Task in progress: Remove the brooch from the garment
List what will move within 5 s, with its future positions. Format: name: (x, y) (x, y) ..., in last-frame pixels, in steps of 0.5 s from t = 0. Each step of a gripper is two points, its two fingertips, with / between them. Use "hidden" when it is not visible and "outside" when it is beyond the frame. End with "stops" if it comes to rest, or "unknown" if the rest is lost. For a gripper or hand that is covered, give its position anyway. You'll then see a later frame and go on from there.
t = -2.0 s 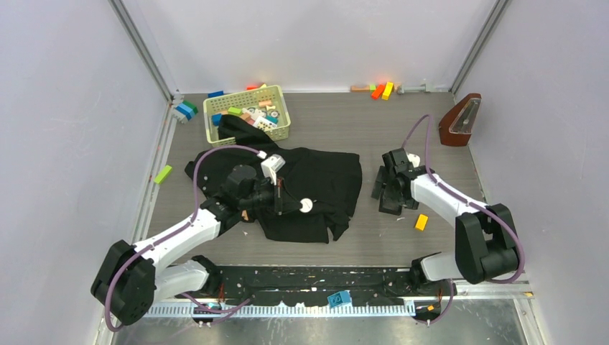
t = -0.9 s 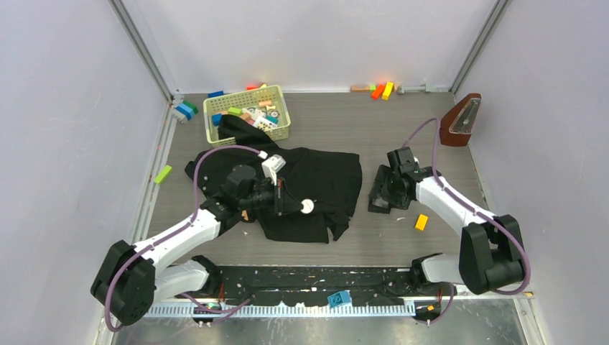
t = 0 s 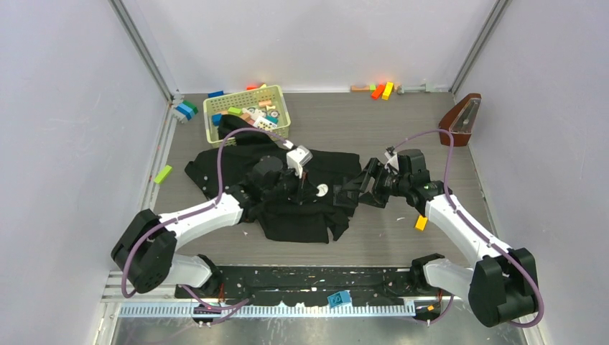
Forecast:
round white brooch: (322, 190) (321, 176) (330, 187) (328, 190) (329, 185) hidden hidden hidden hidden hidden hidden
black square display box: (345, 195) (338, 193) (336, 194) (333, 194) (334, 194) (338, 195) (342, 200) (345, 205) (350, 210) (376, 208) (397, 203)
robot's left gripper: (318, 189)/(318, 189) (317, 178)/(317, 178) (325, 185)/(325, 185) (324, 190)/(324, 190) (325, 185)/(325, 185) (329, 192)/(329, 192) (334, 199)/(335, 200) (336, 210)/(337, 213) (338, 212)/(339, 216) (334, 207)/(335, 211) (329, 201)/(331, 205)
robot's right gripper: (345, 189)/(357, 199) (340, 185)/(349, 197) (340, 185)/(349, 197) (338, 179)/(346, 193) (338, 182)/(345, 195) (338, 183)/(345, 196) (337, 186)/(345, 199) (340, 195)/(350, 207) (346, 203)/(359, 214) (368, 204)/(386, 213) (389, 202)/(409, 210)

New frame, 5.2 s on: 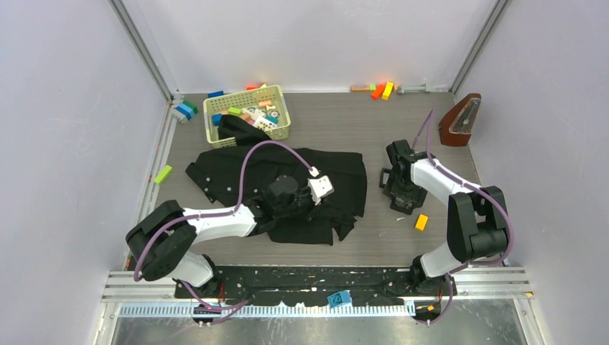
orange-gold leaf brooch: hidden hidden hidden (246, 216) (254, 215) (268, 214) stops
robot's left gripper: (330, 199)/(331, 203) (320, 190)/(327, 200) (270, 179)/(287, 185) (231, 199)/(247, 196) (232, 207)/(247, 203) (256, 215)/(265, 213) (256, 216)/(265, 214) (258, 217)/(265, 215) (265, 213)/(265, 213) stops
robot's right gripper: (394, 199)/(415, 207) (393, 187)/(419, 198) (326, 196)/(345, 195) (270, 216)/(284, 210) (270, 212)/(270, 212) (299, 217)/(299, 217) (297, 220)/(297, 220) (299, 222)/(299, 222) (299, 222)/(299, 222) (301, 221)/(301, 221) (301, 207)/(301, 207)

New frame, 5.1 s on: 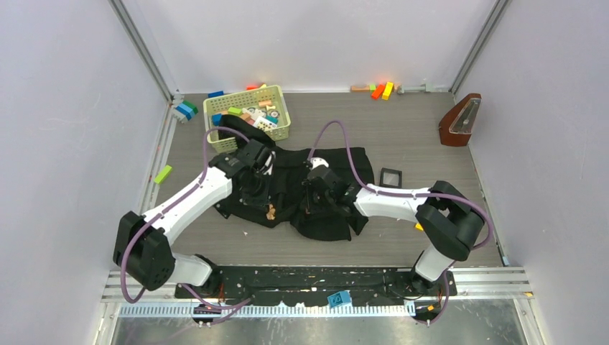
black garment: (290, 187) (291, 190) (291, 193) (291, 193) (290, 194) (289, 195) (289, 196) stops
orange-gold leaf brooch: (271, 213) (279, 226) (291, 227) (295, 219) (297, 210) (297, 209) (297, 210) (296, 206) (293, 204) (290, 204) (286, 205)
robot's left gripper: (268, 210)/(268, 210) (276, 226)/(276, 226) (287, 226)/(287, 226) (291, 217)/(291, 217) (294, 206)/(294, 206) (294, 203)/(294, 203) (294, 203)/(294, 203) (292, 200)/(292, 200) (288, 201)/(288, 201) (287, 201)/(287, 201) (282, 201)/(282, 201)
robot's right gripper: (301, 206)/(302, 206) (300, 202)/(300, 202) (303, 202)/(315, 201) (296, 204)/(305, 206) (292, 202)/(296, 205) (295, 205)/(297, 206) (296, 206)/(297, 206) (299, 208)/(303, 208) (296, 205)/(297, 206) (294, 205)/(294, 206) (292, 211)/(296, 211)

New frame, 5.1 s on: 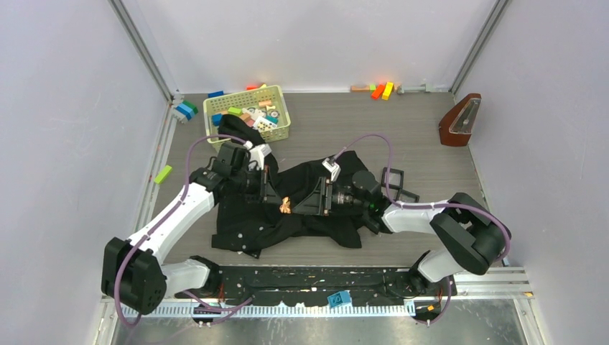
black garment: (286, 199) (286, 199) (292, 195) (297, 190) (298, 190) (298, 191) (283, 188) (254, 183) (246, 182) stops
orange-gold leaf brooch: (285, 205) (283, 203) (281, 219) (282, 232) (294, 221) (334, 221) (333, 204) (302, 194) (307, 197) (316, 196) (322, 194)
robot's left gripper: (281, 202)/(281, 202) (279, 200)/(279, 200) (277, 224)/(277, 224) (277, 229)/(277, 229) (290, 221)/(290, 221) (341, 221)/(341, 221) (332, 202)/(332, 202) (283, 191)/(283, 191) (298, 192)/(298, 192) (314, 196)/(314, 196) (318, 191)/(318, 191)
robot's right gripper: (293, 211)/(297, 212) (296, 212)/(297, 212) (305, 199)/(305, 199) (316, 145)/(316, 145) (324, 185)/(346, 186) (383, 176)/(410, 186) (409, 175)/(436, 189) (385, 182)/(411, 192) (345, 194)/(359, 195) (325, 198)/(330, 197) (324, 196)/(327, 195)

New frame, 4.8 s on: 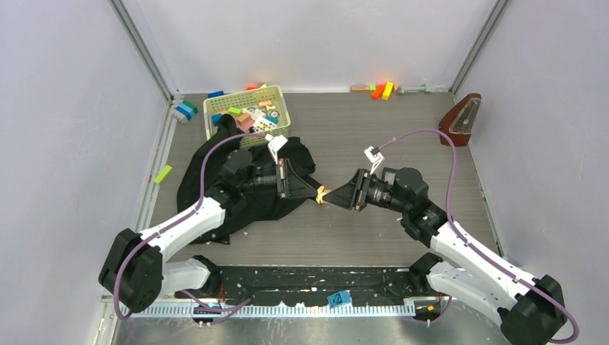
orange-gold leaf brooch: (322, 194) (323, 194) (323, 194) (323, 194) (321, 199) (306, 196) hidden (286, 194) (285, 194) hidden hidden
robot's left gripper: (317, 192)/(317, 192) (318, 192)/(318, 192) (318, 193)/(318, 193) (318, 193)/(318, 193) (317, 198)/(317, 198) (306, 201)/(306, 201) (281, 175)/(281, 175) (284, 187)/(298, 201) (293, 196)/(310, 205) (302, 205)/(317, 216) (301, 198)/(316, 210)
robot's right gripper: (324, 197)/(327, 196) (323, 198)/(326, 197) (324, 197)/(327, 197) (326, 195)/(328, 195) (325, 192)/(335, 193) (357, 181)/(383, 191) (387, 166)/(412, 179) (388, 164)/(412, 176) (382, 168)/(407, 177) (381, 170)/(405, 178) (383, 177)/(403, 183)

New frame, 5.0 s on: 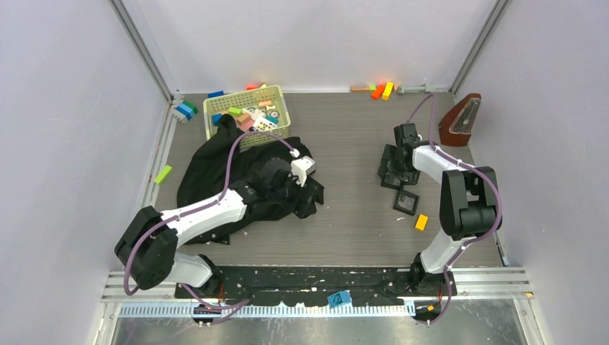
black square display box: (392, 178) (373, 179) (353, 186) (341, 195) (336, 199) (336, 202) (335, 201) (334, 199) (332, 199) (328, 198) (326, 199)
robot's left gripper: (301, 198)/(316, 210) (297, 198)/(312, 208) (308, 198)/(320, 206) (318, 198)/(324, 200) (321, 200)/(324, 201) (322, 202)/(326, 203) (323, 203)/(323, 203) (318, 201)/(322, 202) (317, 197)/(320, 196) stops
robot's right gripper: (383, 177)/(403, 183) (371, 174)/(389, 181) (345, 187)/(359, 193) (334, 196)/(347, 200) (330, 201)/(343, 204) (329, 203)/(343, 206) (330, 203)/(344, 205) (330, 200)/(343, 202) (329, 199)/(342, 202) (325, 198)/(337, 201) (335, 198)/(351, 201)

